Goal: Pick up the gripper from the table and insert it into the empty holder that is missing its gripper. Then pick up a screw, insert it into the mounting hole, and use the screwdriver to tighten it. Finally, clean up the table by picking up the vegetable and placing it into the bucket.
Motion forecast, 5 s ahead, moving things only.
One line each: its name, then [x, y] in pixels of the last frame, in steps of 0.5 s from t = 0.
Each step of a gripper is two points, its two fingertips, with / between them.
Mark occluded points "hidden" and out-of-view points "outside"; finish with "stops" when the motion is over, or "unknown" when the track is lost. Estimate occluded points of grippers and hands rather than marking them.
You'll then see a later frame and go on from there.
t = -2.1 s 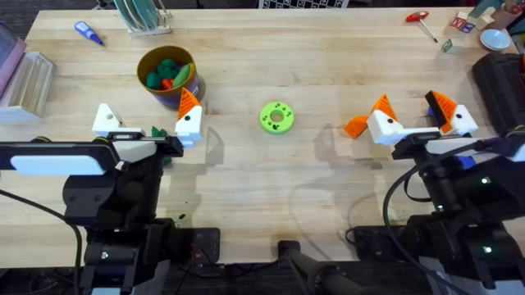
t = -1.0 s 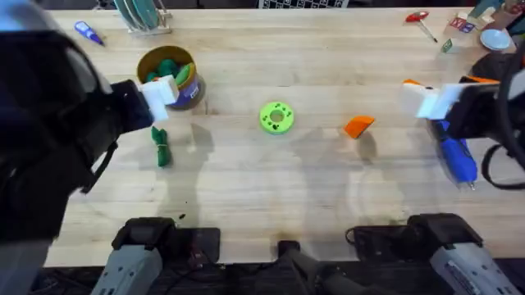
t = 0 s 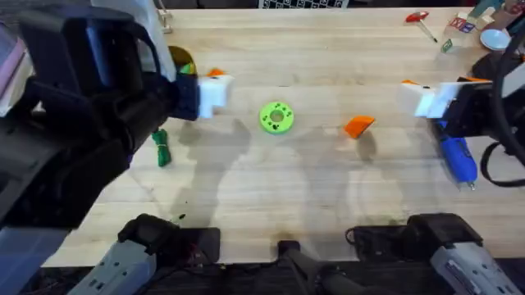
left gripper: [131, 61]/[217, 69] [207, 27]/[296, 64] [217, 16]/[308, 59] [215, 20]/[306, 67] [202, 94]/[278, 132] [210, 109]/[277, 145] stops
right gripper: [401, 82]/[459, 79] [396, 103]/[450, 100] [389, 156]/[439, 153] [389, 157]/[439, 153] [389, 157]/[439, 153] [389, 157]/[439, 153] [389, 157]/[439, 153] [390, 150]/[439, 146] [391, 114]/[443, 107] [377, 105]/[422, 97] [353, 127]/[386, 117]

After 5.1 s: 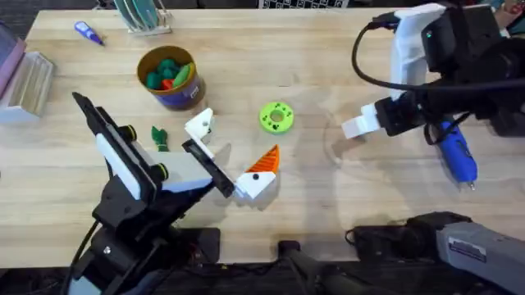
orange gripper finger: hidden [358, 126] [347, 103] [335, 79] [292, 101] [256, 128] [247, 133] [238, 135] [224, 129] [217, 125] [217, 125]
left gripper: [210, 109]/[277, 145] [210, 109]/[277, 145] [210, 109]/[277, 145] [210, 109]/[277, 145] [212, 109]/[278, 146] [226, 115]/[288, 164] [231, 118]/[290, 170] [231, 118]/[290, 171] [218, 113]/[282, 156] [211, 110]/[278, 147] [212, 111]/[278, 146]
right gripper: [348, 131]/[378, 121] [349, 130]/[361, 125] [342, 100]/[349, 102] [335, 70]/[338, 79] [287, 93]/[292, 103] [262, 120]/[267, 129] [252, 124]/[257, 133] [240, 125]/[246, 134] [222, 117]/[228, 126] [214, 113]/[220, 121] [214, 113]/[220, 121]

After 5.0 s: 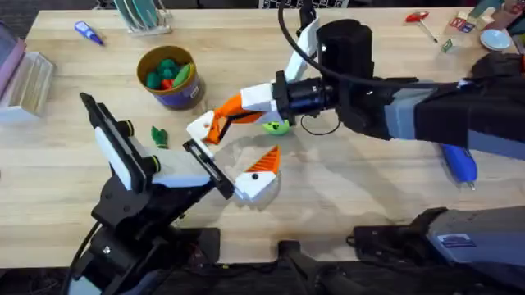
orange gripper finger: [217, 125] [217, 117] [211, 115] [203, 119] [205, 120] [209, 121] [211, 121] [218, 123] [226, 125] stops
left gripper: [212, 111]/[278, 146] [207, 110]/[275, 140] [200, 109]/[269, 133] [194, 109]/[264, 128] [197, 109]/[267, 130] [214, 109]/[271, 134] [230, 107]/[273, 136] [239, 111]/[277, 142] [247, 116]/[281, 149] [251, 118]/[284, 153] [251, 118]/[284, 153]
right gripper: [214, 113]/[220, 121] [215, 107]/[220, 116] [208, 106]/[214, 115] [198, 110]/[205, 119] [200, 112]/[207, 121] [202, 115]/[212, 126] [205, 114]/[223, 127] [235, 103]/[255, 115] [263, 109]/[280, 112] [270, 124]/[285, 117] [270, 127]/[282, 121]

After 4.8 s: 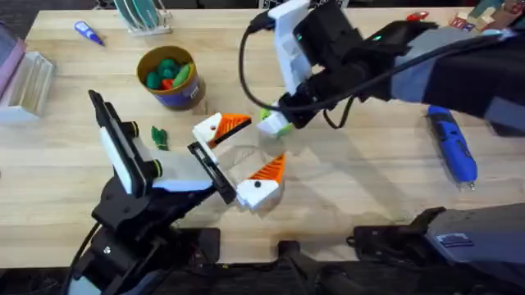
small black screw: hidden hidden hidden hidden hidden [281, 96] hidden [213, 127] hidden hidden hidden
right gripper: [268, 127]/[283, 120] [272, 128]/[280, 122] [273, 125]/[280, 120] [275, 122]/[280, 118] [277, 109]/[281, 107] [264, 96]/[268, 94] [227, 101]/[231, 100] [213, 120]/[217, 119] [211, 126]/[215, 124] stops

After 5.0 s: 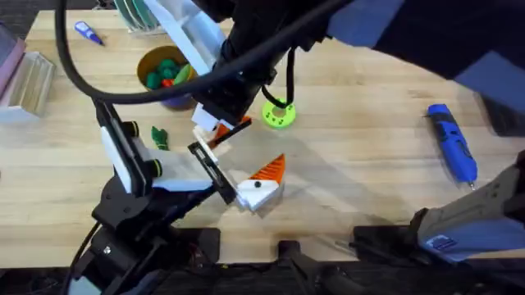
orange gripper finger: [229, 129] [229, 129] [229, 127] [229, 127] [229, 127] [235, 133] [242, 140] stops
small black screw: hidden hidden [213, 127] [213, 127] [213, 127] [218, 134] [225, 142] [227, 146] stops
left gripper: [251, 120]/[284, 153] [252, 120]/[284, 153] [251, 118]/[284, 153] [252, 119]/[284, 154] [252, 119]/[284, 154] [257, 124]/[278, 147] [263, 131]/[270, 139] [265, 134]/[267, 136] stops
right gripper: [210, 128]/[214, 126] [199, 134]/[223, 122] [218, 116]/[251, 100] [275, 107]/[314, 90] [326, 150]/[353, 123] [338, 164]/[362, 133] [340, 166]/[365, 136] [350, 145]/[382, 125] [374, 120]/[413, 110] [410, 112]/[450, 105] [426, 118]/[467, 110]

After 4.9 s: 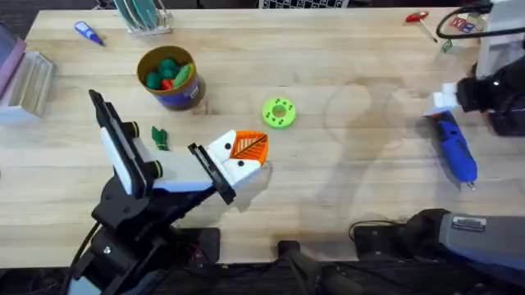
blue electric screwdriver: [453, 144] [453, 144] [453, 144] [453, 144] [453, 144] [452, 144] [450, 130] [448, 98] [436, 57] [346, 23] [265, 31]
right gripper: [427, 116]/[468, 107] [422, 126]/[463, 120] [414, 134]/[459, 125] [418, 133]/[463, 127] [423, 131]/[461, 126] [429, 128]/[456, 123] [432, 113]/[455, 110] [434, 80]/[459, 79] [425, 39]/[454, 40] [341, 0]/[369, 0] [254, 0]/[284, 0]

